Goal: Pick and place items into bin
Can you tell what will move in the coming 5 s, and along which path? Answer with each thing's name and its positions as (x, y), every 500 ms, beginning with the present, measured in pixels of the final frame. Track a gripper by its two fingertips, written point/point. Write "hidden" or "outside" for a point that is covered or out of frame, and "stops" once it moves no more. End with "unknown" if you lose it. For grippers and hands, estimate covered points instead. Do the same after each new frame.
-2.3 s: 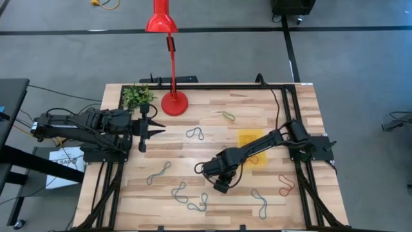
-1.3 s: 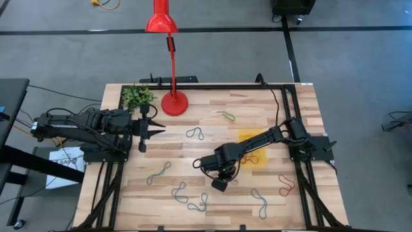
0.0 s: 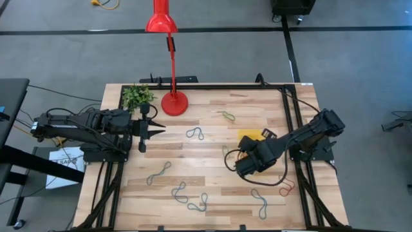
robot's right gripper: (254, 147)/(254, 147) (252, 151)/(253, 150) (255, 157)/(259, 153) (268, 180)/(273, 178) (286, 183)/(291, 182) (287, 187)/(291, 186) (287, 184)/(291, 183) (286, 182)/(290, 181) (284, 181)/(285, 180) (277, 181)/(277, 181) (252, 157)/(252, 157)

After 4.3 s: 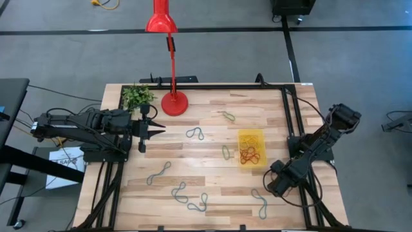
red rubber band: (283, 184) hidden hidden hidden hidden (248, 150) (248, 150) (248, 150) (248, 150) hidden hidden
robot's right gripper: (284, 181)/(284, 181) (262, 176)/(262, 176) (257, 143)/(257, 143) (253, 144)/(254, 143) (240, 149)/(242, 146) (221, 155)/(224, 152) (222, 154)/(225, 151) (224, 156)/(225, 154) (234, 135)/(234, 135) (252, 160)/(252, 160) (257, 160)/(258, 159)

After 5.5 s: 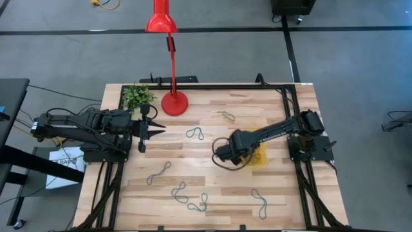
robot's right gripper: (250, 149)/(253, 146) (234, 120)/(236, 117) (227, 110)/(230, 108) (227, 118)/(230, 116) (224, 122)/(224, 122) (222, 124)/(223, 122) (218, 133)/(218, 133) (229, 162)/(229, 162) (241, 166)/(241, 166) (250, 163)/(250, 163) (252, 158)/(253, 157)

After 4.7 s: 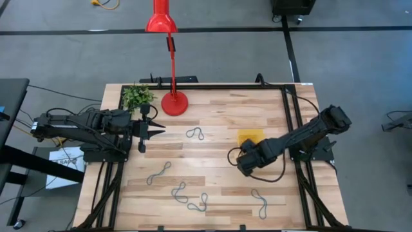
robot's right gripper: (253, 158)/(253, 158) (251, 159)/(253, 156) (242, 165)/(245, 162) (254, 189)/(259, 187) (257, 191)/(261, 189) (249, 190)/(252, 187) (262, 197)/(266, 195) (265, 201)/(268, 199) (262, 199)/(265, 198) (250, 190)/(250, 190) (253, 152)/(253, 152)

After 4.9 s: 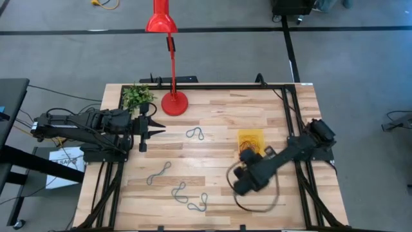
blue rubber band: (195, 133) (195, 133) (195, 133) (195, 133) (195, 133) (195, 133) (209, 136) (237, 147) (249, 151) (249, 148) (248, 147)
robot's left gripper: (166, 127)/(166, 130) (166, 127)/(166, 130) (170, 128)/(170, 131) (186, 136)/(186, 139) (192, 132)/(193, 134) (193, 132)/(194, 134) (198, 135)/(198, 135) (234, 148)/(234, 148) (251, 144)/(251, 144) (247, 141)/(248, 143) (221, 144)/(221, 148)
robot's right gripper: (253, 156)/(253, 156) (254, 147)/(254, 146) (250, 148)/(252, 146) (236, 157)/(238, 154) (255, 144)/(256, 140) (257, 152)/(257, 149) (261, 159)/(260, 156) (259, 154)/(258, 151) stops

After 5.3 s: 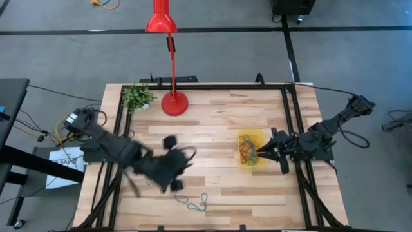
blue rubber band: (159, 173) hidden hidden hidden hidden (223, 148) (244, 141) (251, 145) (248, 147) stops
robot's left gripper: (193, 158)/(193, 162) (170, 169)/(171, 172) (160, 171)/(162, 173) (161, 171)/(162, 173) (180, 163)/(180, 163) (218, 137)/(218, 137) (245, 139)/(245, 139) (249, 135)/(250, 136) (250, 146)/(250, 148) (241, 143)/(241, 146) (208, 164)/(207, 167)

